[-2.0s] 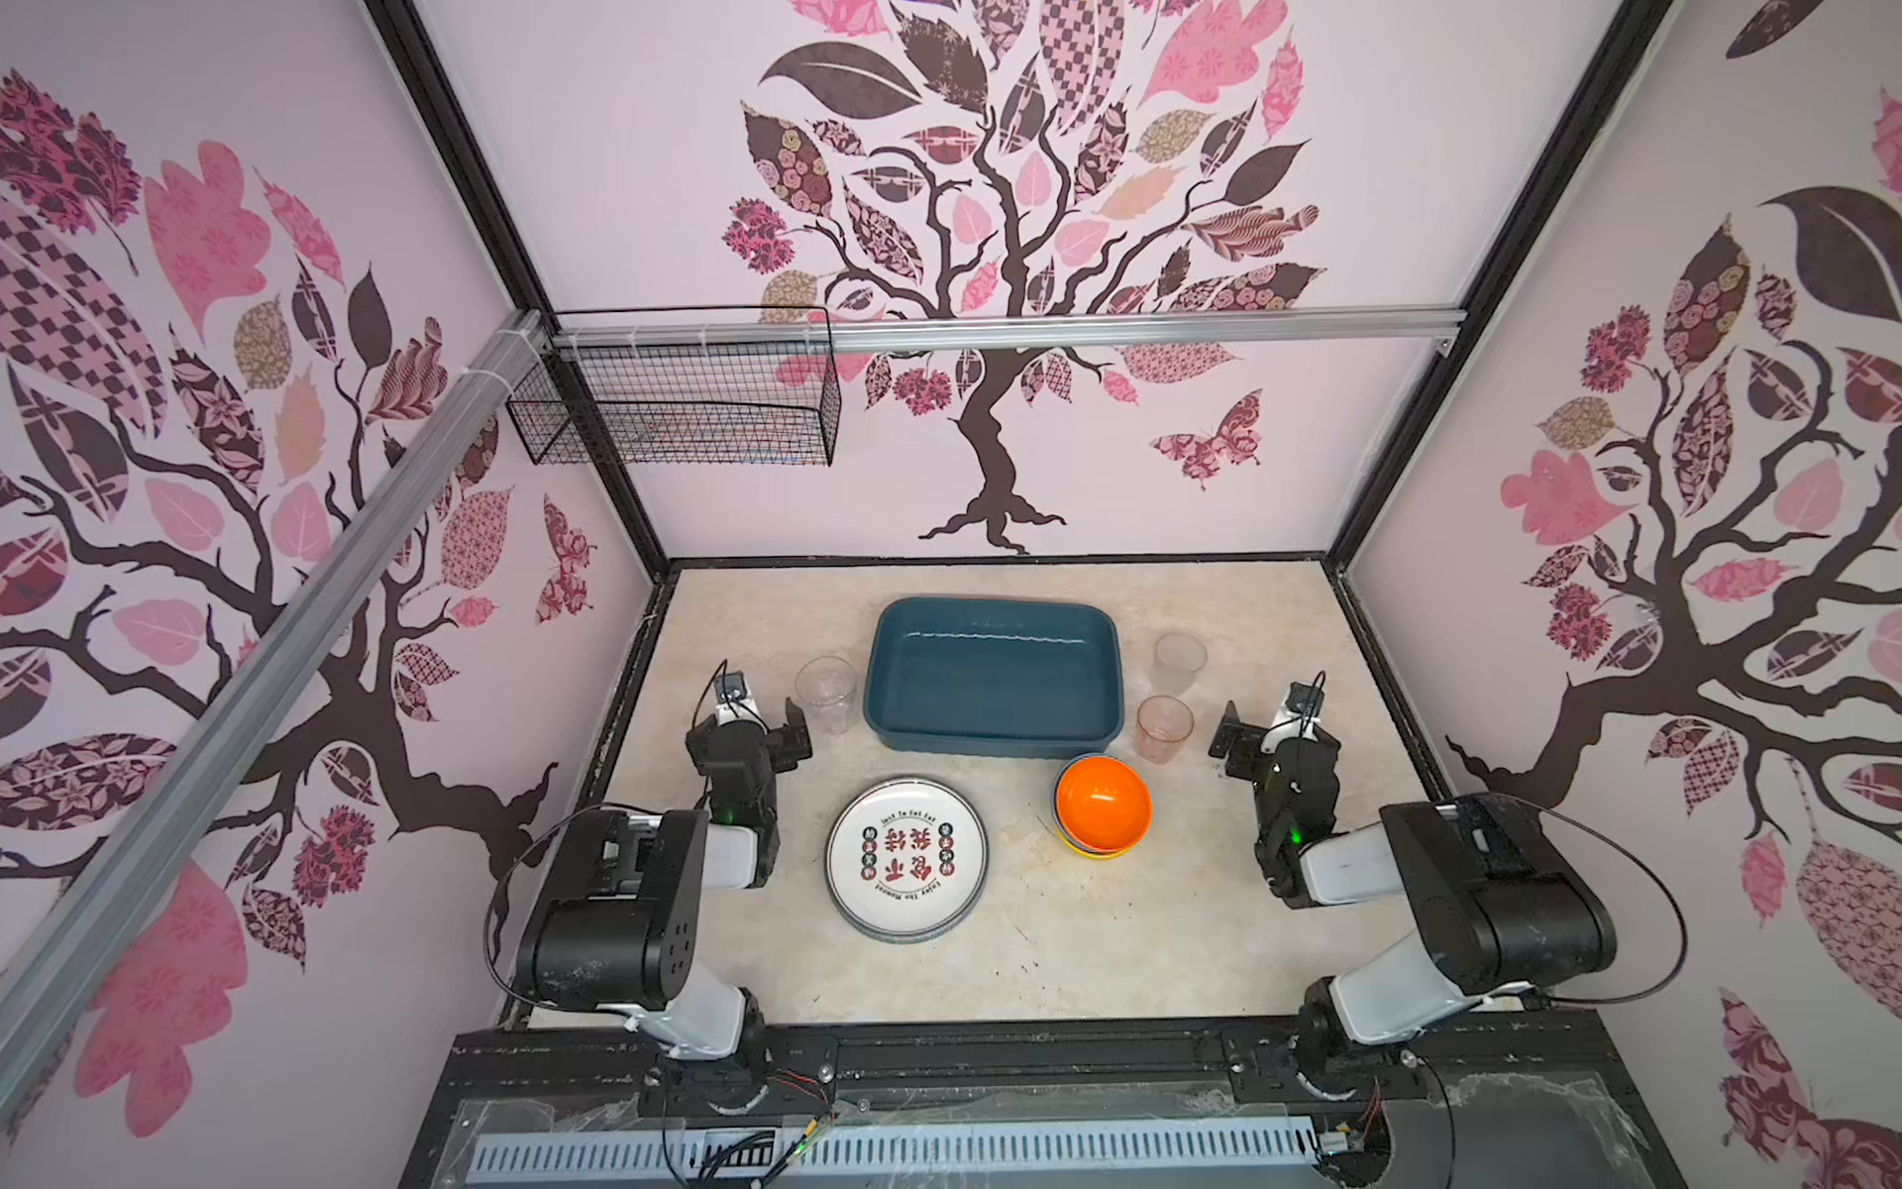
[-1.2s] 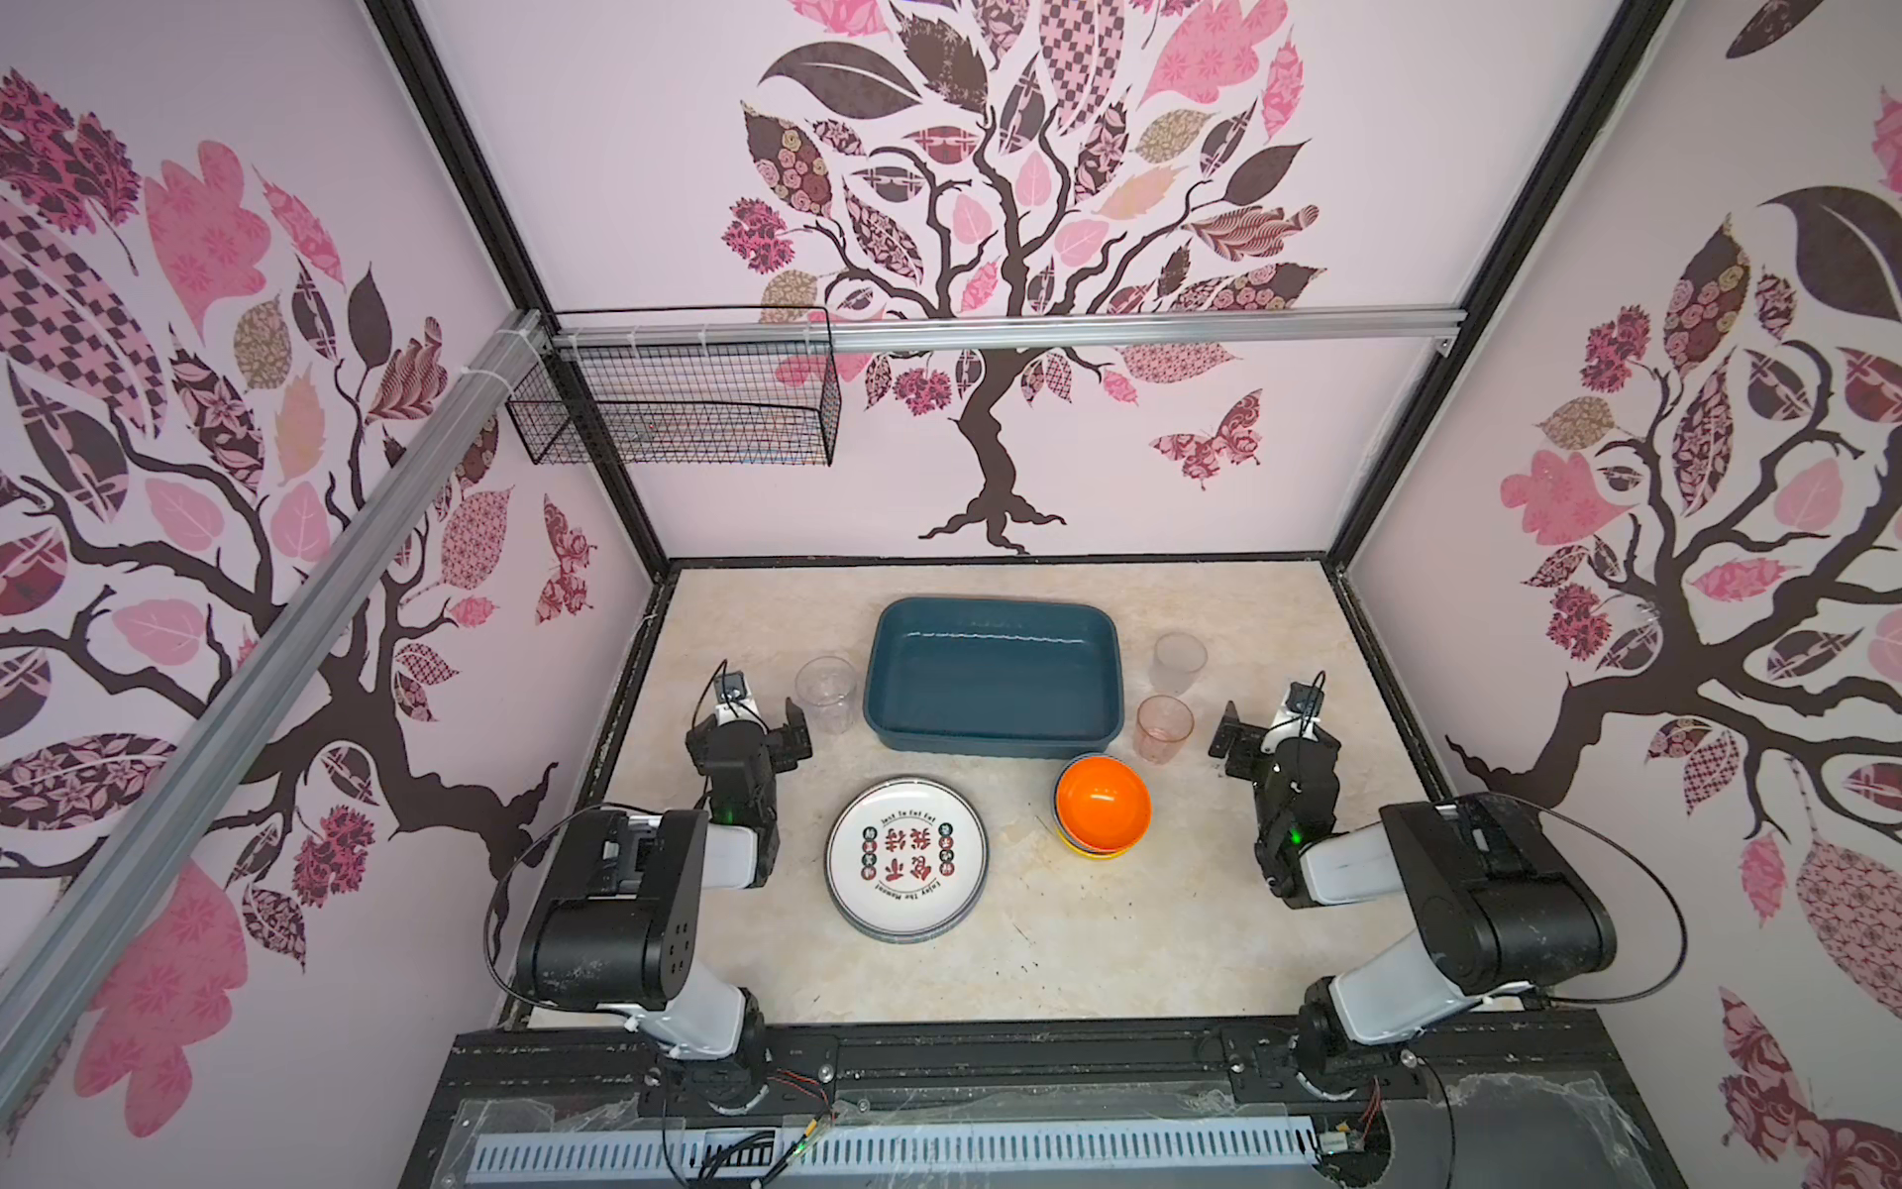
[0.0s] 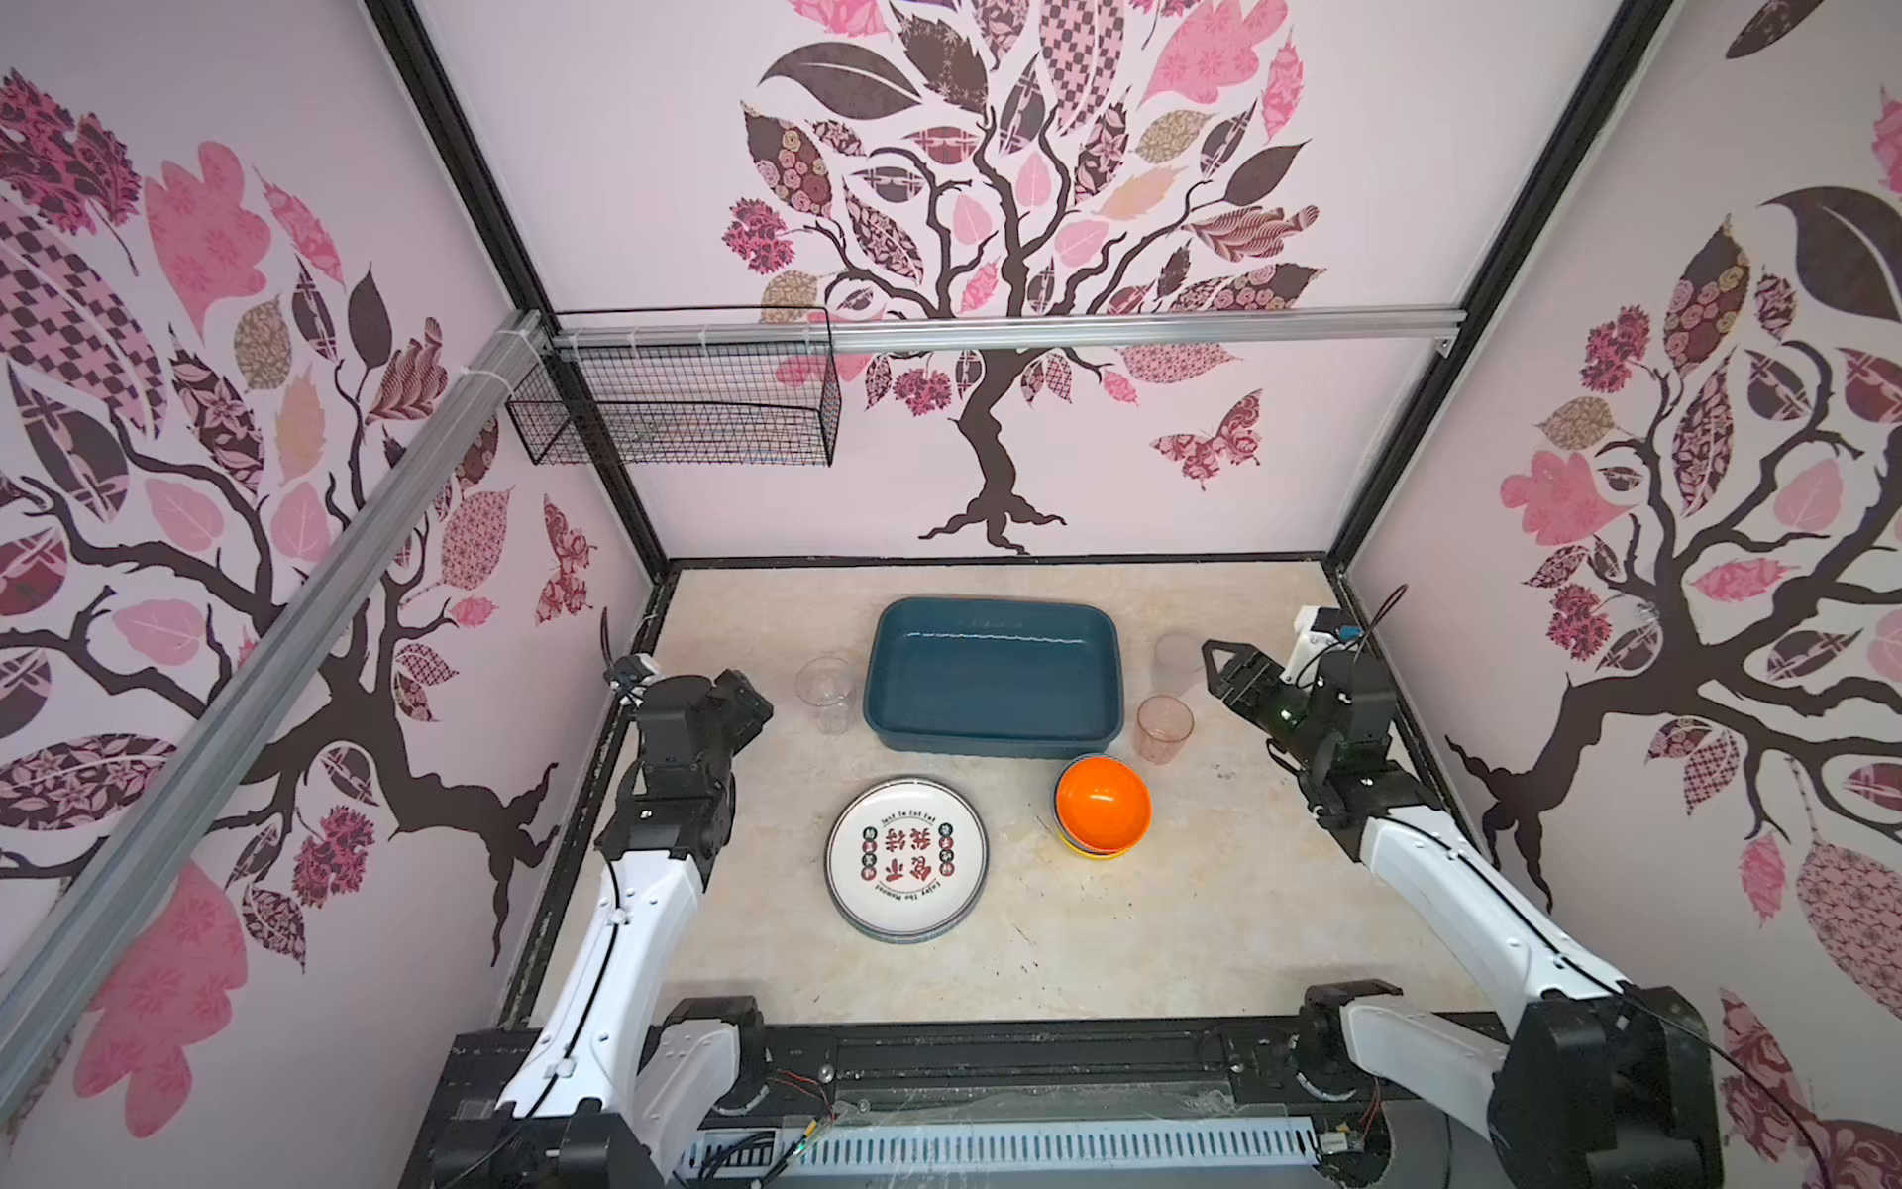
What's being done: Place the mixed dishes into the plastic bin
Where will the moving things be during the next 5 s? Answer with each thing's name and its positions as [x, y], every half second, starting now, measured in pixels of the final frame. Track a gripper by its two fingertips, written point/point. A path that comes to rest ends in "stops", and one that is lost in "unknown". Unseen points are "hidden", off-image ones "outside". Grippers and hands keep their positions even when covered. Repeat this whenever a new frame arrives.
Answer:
robot's left gripper: [689, 720]/[740, 675] [773, 794]/[801, 769] [808, 865]/[841, 831] [815, 882]/[852, 844] [831, 890]/[864, 855] stops
robot's right gripper: [1207, 644]/[1237, 665] [1068, 692]/[1093, 699] [976, 773]/[1007, 770] [964, 797]/[997, 793] [961, 807]/[994, 803] [954, 804]/[987, 800] stops

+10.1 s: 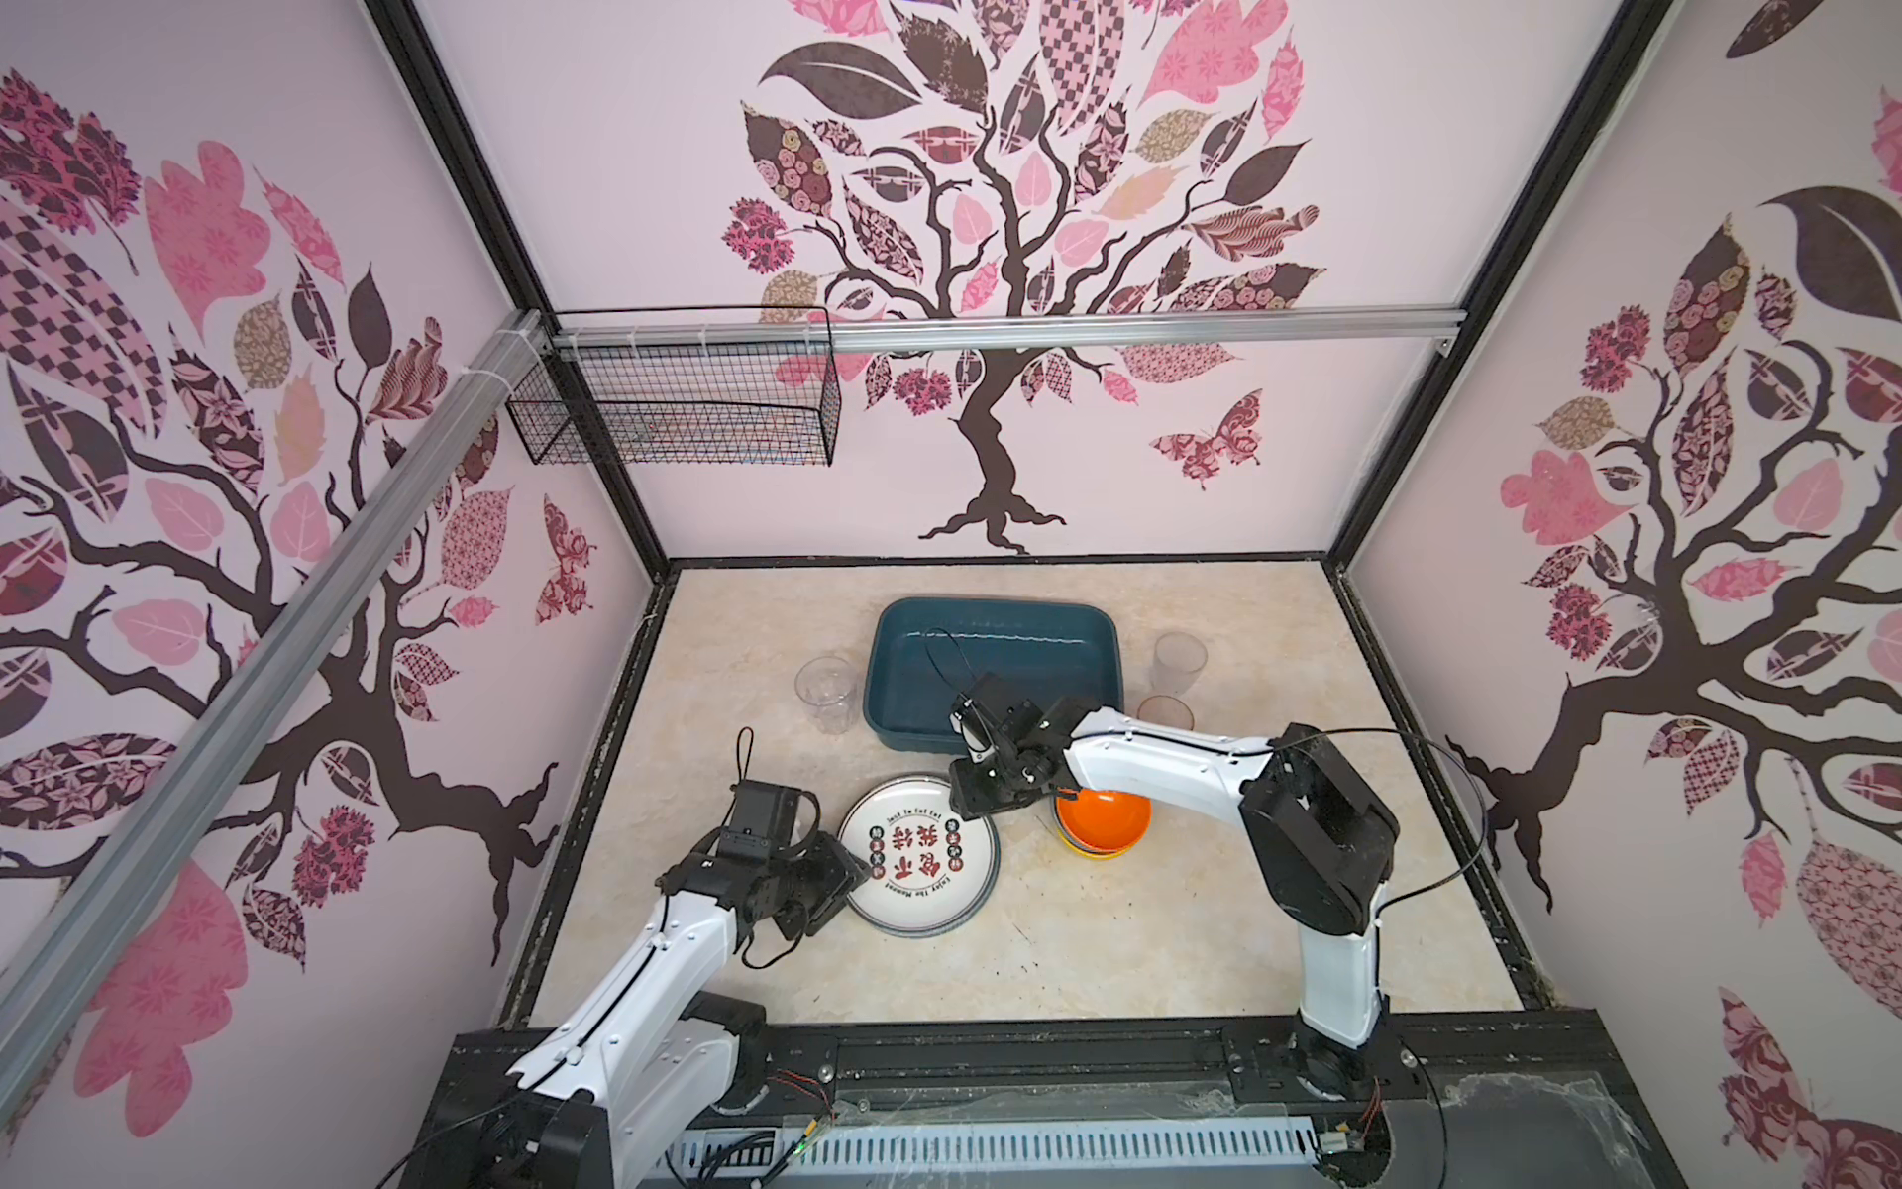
white plate with red characters: [915, 853] [912, 856] [909, 856] [903, 860] [899, 862] [891, 860] [886, 857] [888, 848] [893, 828] [928, 776] [955, 748]
robot's left gripper: [846, 899]/[870, 871] [846, 902]/[870, 875] [846, 902]/[870, 875] [845, 904]/[870, 876] [843, 909]/[869, 878] [831, 919]/[857, 887] [824, 915]/[840, 896] [834, 886]/[837, 882] [839, 869]/[842, 866] [870, 811]/[872, 809] [903, 783]/[905, 780]
robot's right gripper: [950, 807]/[978, 801] [952, 809]/[975, 803] [955, 808]/[973, 804] [954, 815]/[968, 812] [954, 820]/[964, 817] [949, 822]/[956, 820] [948, 822]/[955, 821] [942, 823]/[962, 818] [966, 790]/[993, 787] [1024, 750]/[1052, 759] [1016, 731]/[1031, 739]

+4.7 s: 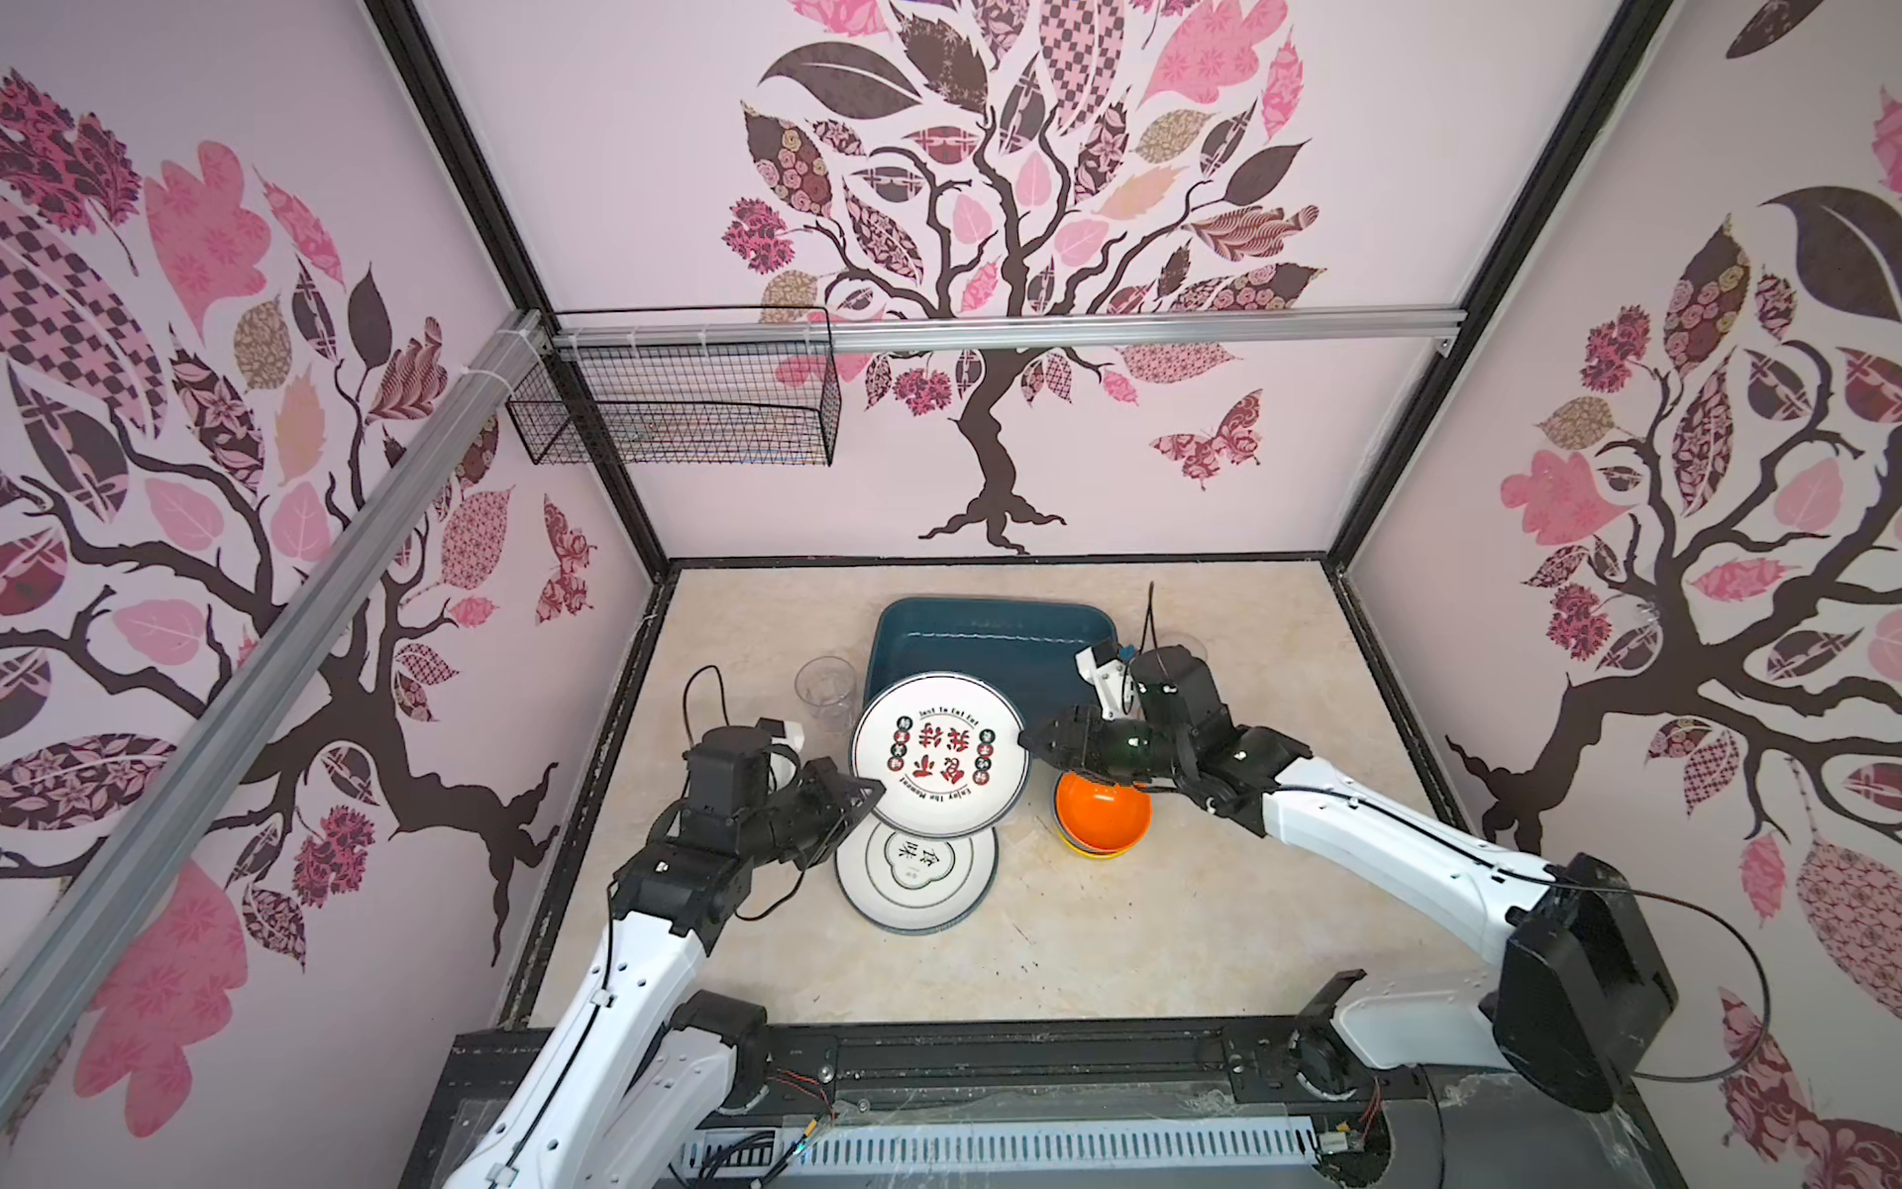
white plate with red characters: [942, 755] [964, 744] [971, 721] [965, 690] [958, 675] stops
robot's left gripper: [881, 792]/[883, 789] [902, 780]/[904, 778] [876, 788]/[897, 762] [853, 814]/[882, 782] [849, 830]/[880, 797] [849, 840]/[880, 806] [846, 844]/[878, 810] [829, 869]/[865, 834] [817, 890]/[857, 854] [831, 904]/[868, 872] [842, 898]/[872, 871]
robot's right gripper: [1018, 740]/[1043, 750] [1020, 732]/[1026, 735] [1029, 709]/[1031, 710] [1024, 666]/[1027, 668] [1005, 664]/[1008, 666] [1000, 670]/[1003, 672] [999, 674]/[1015, 686] [1020, 645]/[1046, 656] [975, 743]/[1008, 740] [959, 796]/[993, 787] [962, 808]/[996, 799]

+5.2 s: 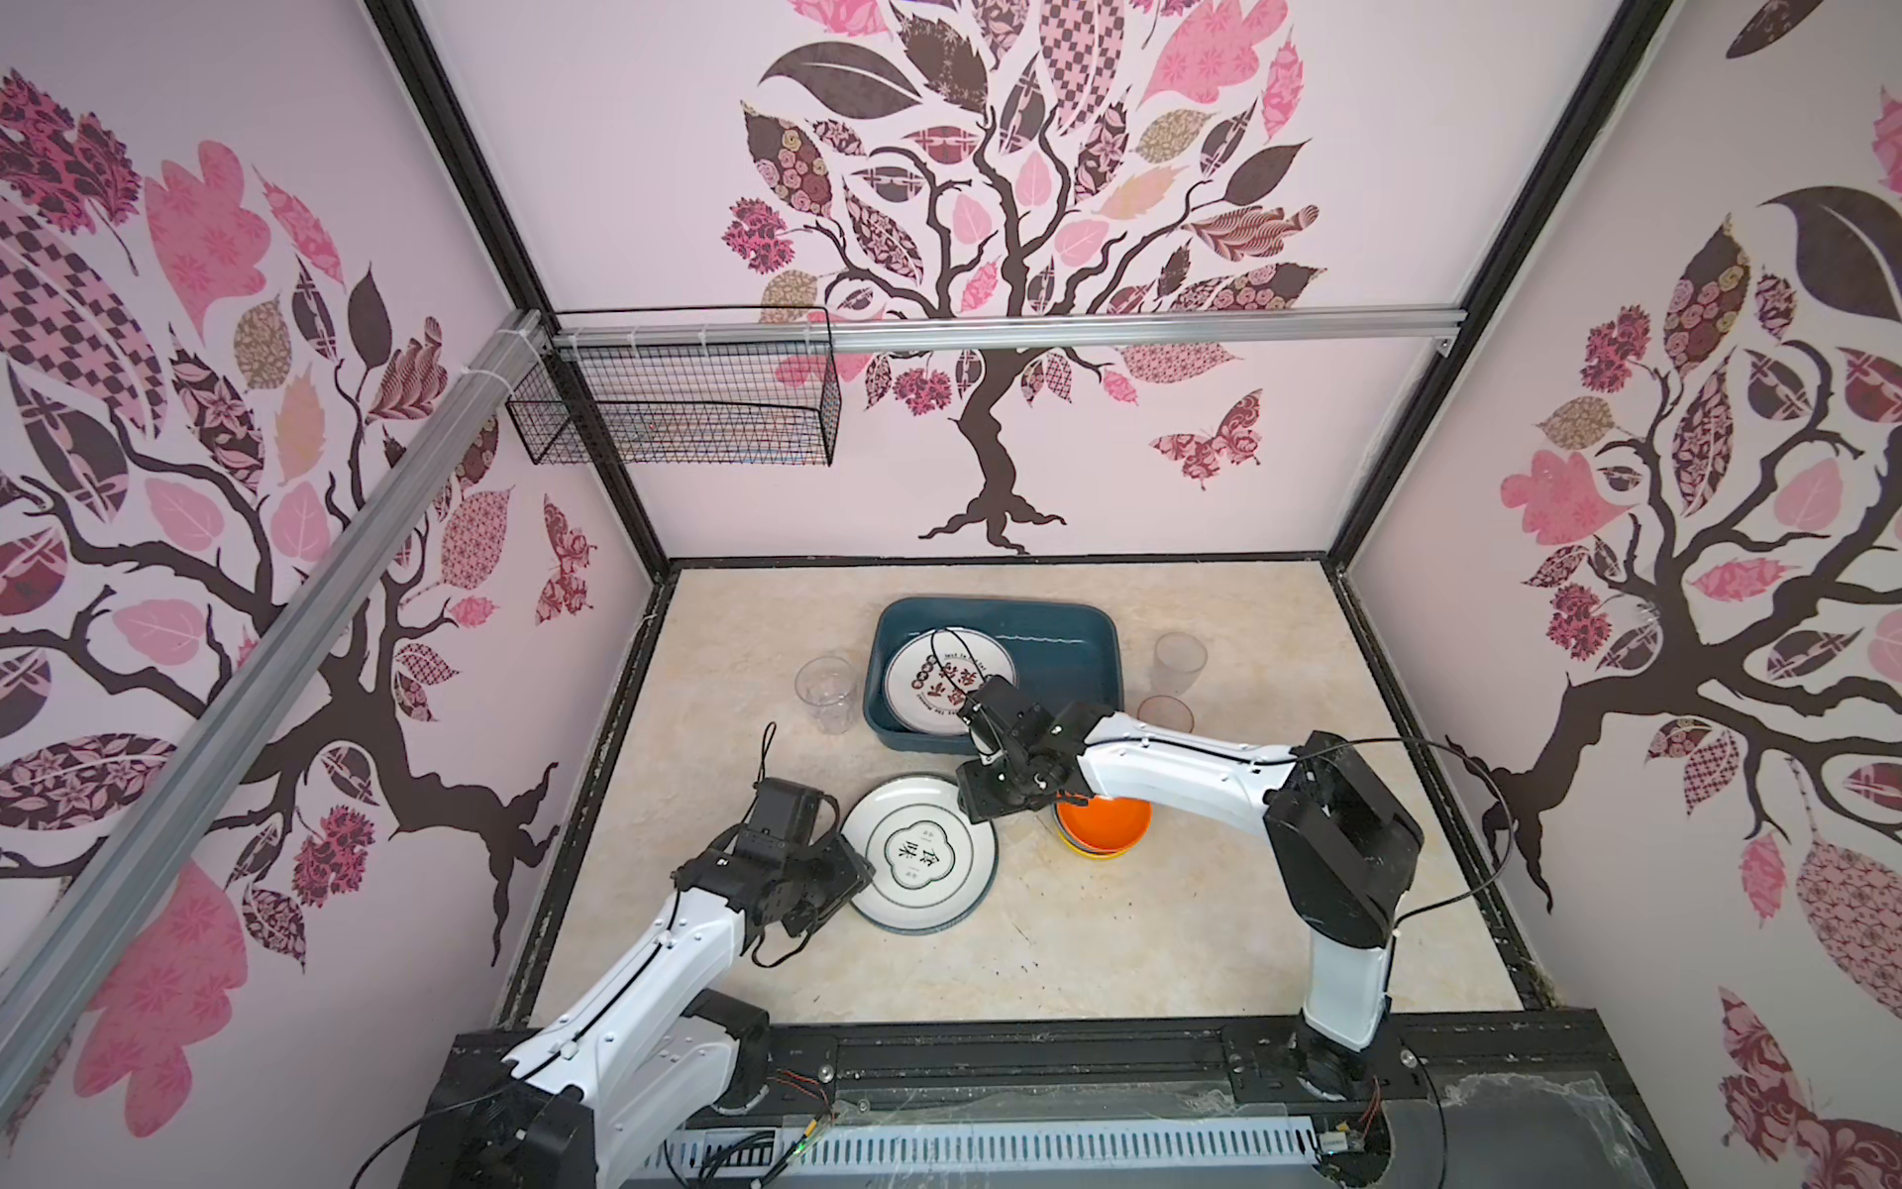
white plate with black emblem: [915, 853] [915, 853] [915, 853] [911, 855] [905, 860] [896, 863] [888, 864] [886, 860] [884, 848] [902, 821] [939, 784]
robot's left gripper: [844, 896]/[873, 870] [846, 897]/[872, 874] [847, 897]/[871, 875] [847, 897]/[871, 875] [845, 897]/[871, 873] [834, 907]/[864, 879] [829, 917]/[852, 895] [833, 910]/[841, 901] [834, 895]/[837, 892] [847, 865]/[850, 862] [889, 805]/[892, 802]
robot's right gripper: [959, 806]/[992, 797] [955, 810]/[987, 802] [956, 812]/[981, 806] [955, 814]/[976, 808] [953, 819]/[970, 814] [951, 821]/[961, 818] [945, 825]/[951, 824] [945, 828]/[952, 826] [942, 829]/[961, 824] [980, 769]/[1009, 767] [1031, 752]/[1059, 760]

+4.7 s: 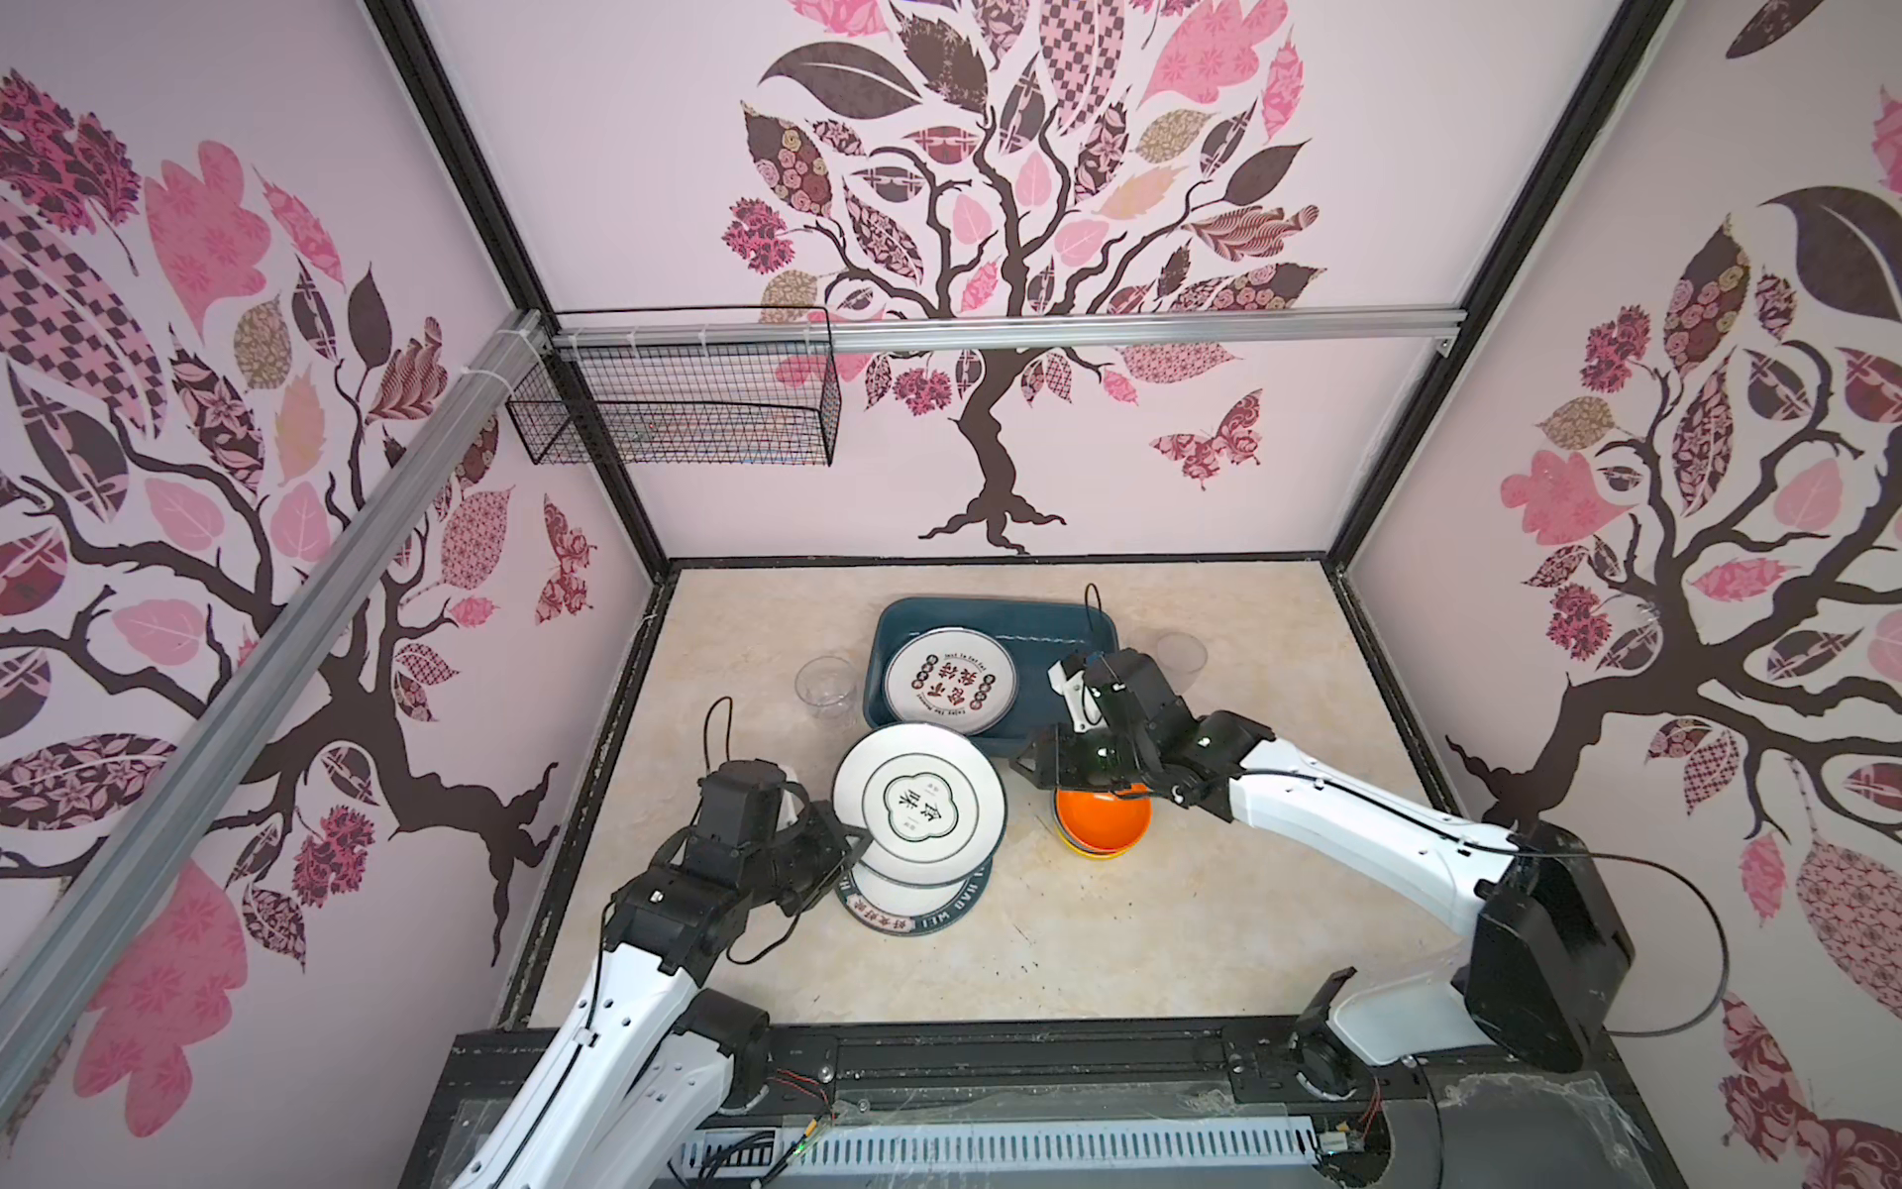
white plate with black emblem: [918, 803] [958, 768] [990, 739] [993, 732] [999, 712] [993, 680] [983, 674] stops
robot's left gripper: [867, 841]/[870, 838] [912, 792]/[914, 789] [934, 775]/[937, 773] [930, 776]/[941, 764] [883, 775]/[905, 749] [863, 809]/[890, 779] [862, 820]/[889, 789] [862, 825]/[888, 794] stops
robot's right gripper: [1010, 762]/[1041, 765] [1032, 734]/[1058, 744] [1045, 725]/[1056, 731] [1049, 717]/[1052, 718] [1059, 695]/[1062, 697] [1048, 664]/[1052, 666] [1035, 660]/[1038, 662] [1030, 667]/[1033, 669] stops

